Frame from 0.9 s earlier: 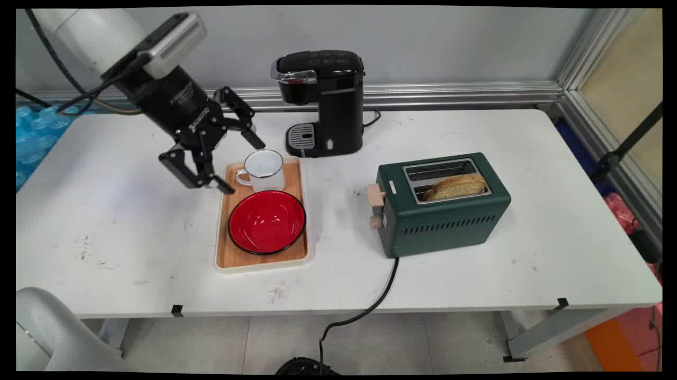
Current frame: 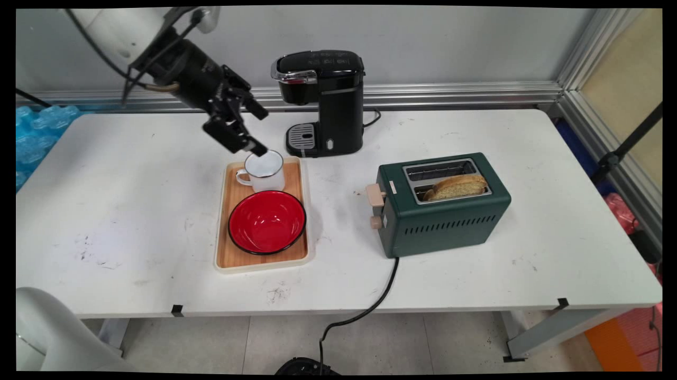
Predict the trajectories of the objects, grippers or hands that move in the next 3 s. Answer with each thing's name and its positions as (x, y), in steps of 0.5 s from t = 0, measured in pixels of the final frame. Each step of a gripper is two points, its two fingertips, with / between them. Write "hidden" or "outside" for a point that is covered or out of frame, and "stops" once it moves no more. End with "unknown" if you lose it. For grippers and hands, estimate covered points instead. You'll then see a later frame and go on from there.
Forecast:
black robot gripper: (262, 152)/(264, 115) (302, 158)/(298, 122) (342, 164)/(332, 130) (374, 178)/(365, 151) (375, 182)/(373, 177) (374, 192)/(372, 186) (372, 199)/(371, 194)

